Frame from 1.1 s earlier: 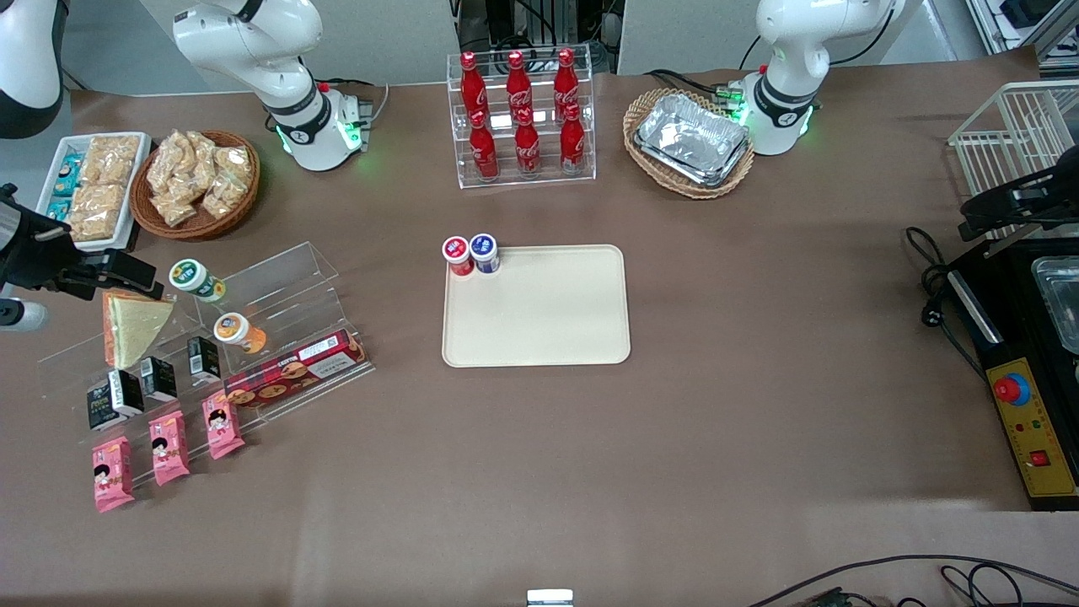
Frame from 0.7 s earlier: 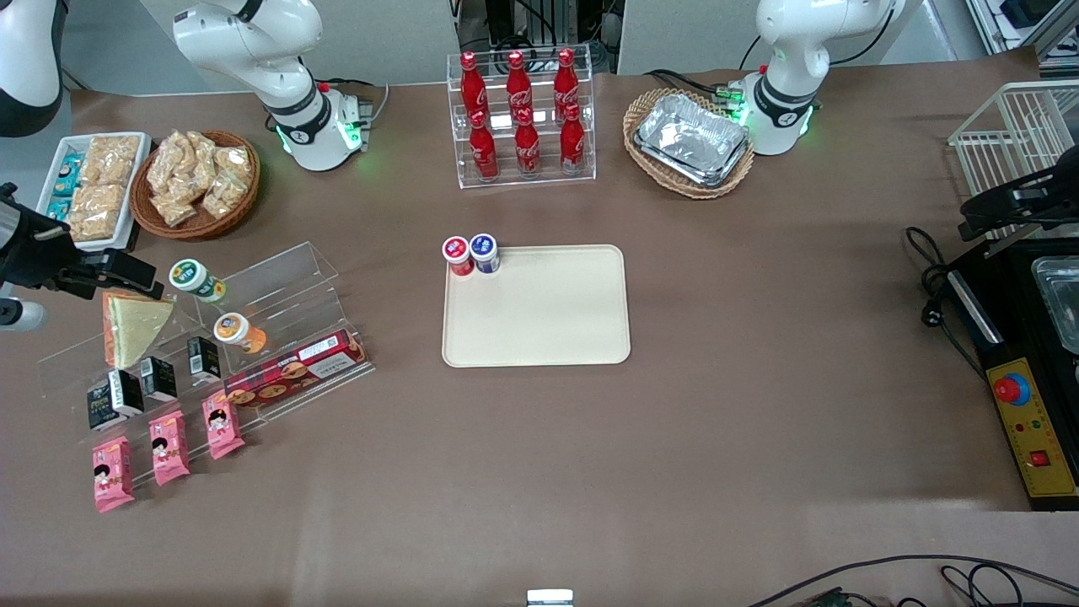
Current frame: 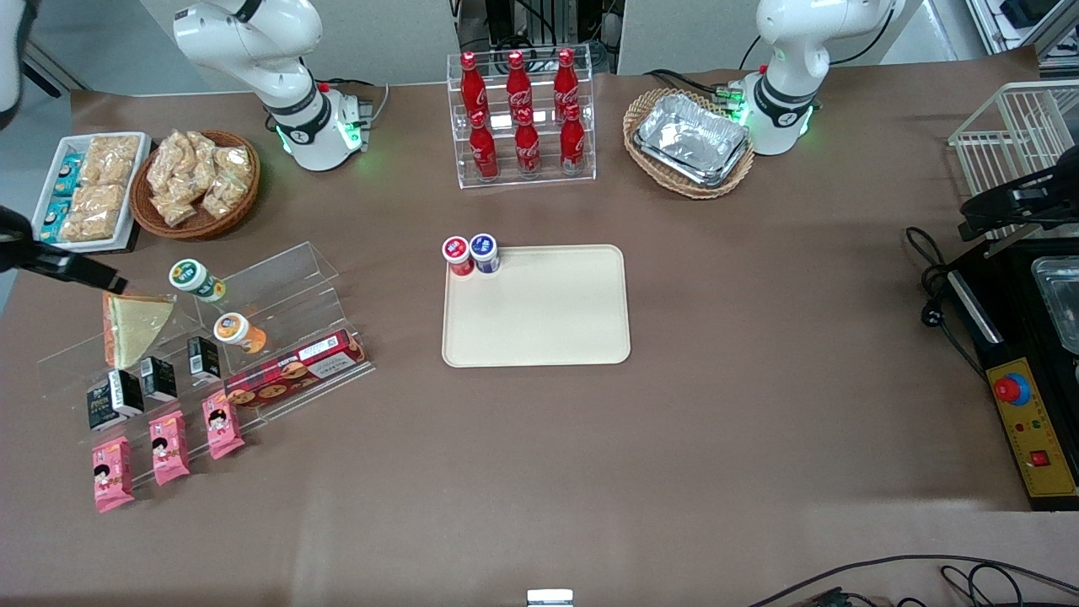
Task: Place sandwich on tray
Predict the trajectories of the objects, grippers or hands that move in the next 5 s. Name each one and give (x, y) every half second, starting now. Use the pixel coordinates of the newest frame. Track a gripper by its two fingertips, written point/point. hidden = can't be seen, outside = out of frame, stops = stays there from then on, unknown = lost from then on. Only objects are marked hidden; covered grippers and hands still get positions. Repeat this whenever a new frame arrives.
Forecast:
wrapped triangular sandwich: (133, 324) (133, 324) (133, 324) (133, 324) (133, 324) (133, 324) (132, 325) (123, 326) (132, 322) (215, 317) (326, 305)
gripper: (67, 272)/(123, 288) (33, 259)/(77, 287) (55, 267)/(92, 294) (78, 280)/(113, 306) (101, 294)/(135, 318) (97, 302)/(131, 325) (108, 312)/(130, 326) (107, 321)/(122, 329) (91, 313)/(108, 322) (180, 313)/(195, 326) (303, 298)/(319, 311)

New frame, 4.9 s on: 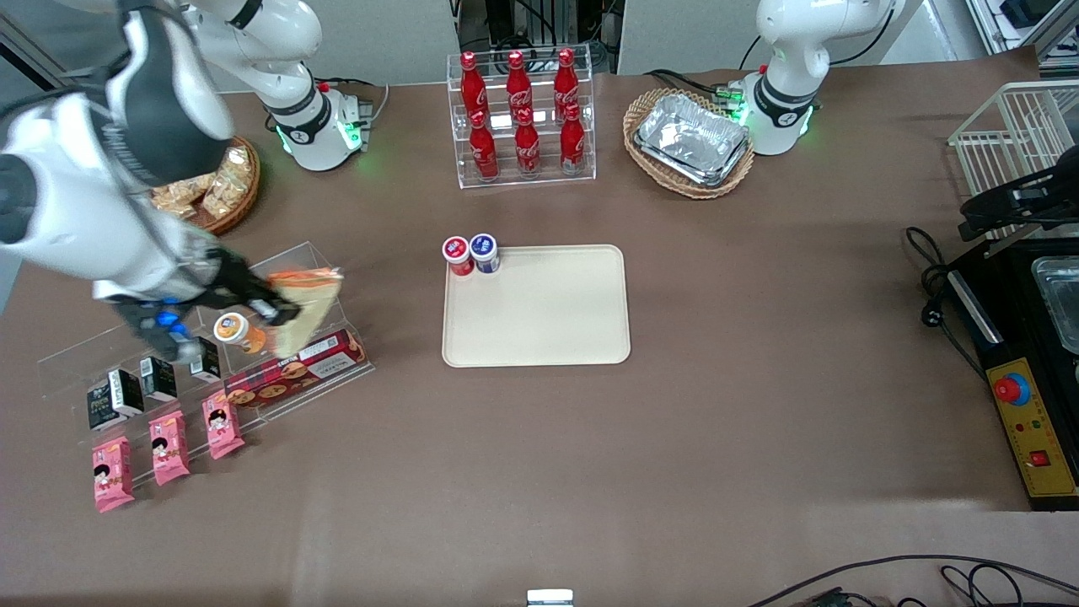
wrapped triangular sandwich: (302, 305) (420, 304) (499, 313) (533, 319) (538, 328) stops
gripper: (280, 300)/(295, 314) (404, 293)/(423, 302) (487, 291)/(507, 292) (514, 307)/(528, 293) (525, 334)/(534, 318) (534, 334)/(542, 315) (531, 341)/(543, 313) (516, 356)/(541, 318) (430, 362)/(469, 326) (327, 352)/(380, 323) (217, 338)/(277, 318)

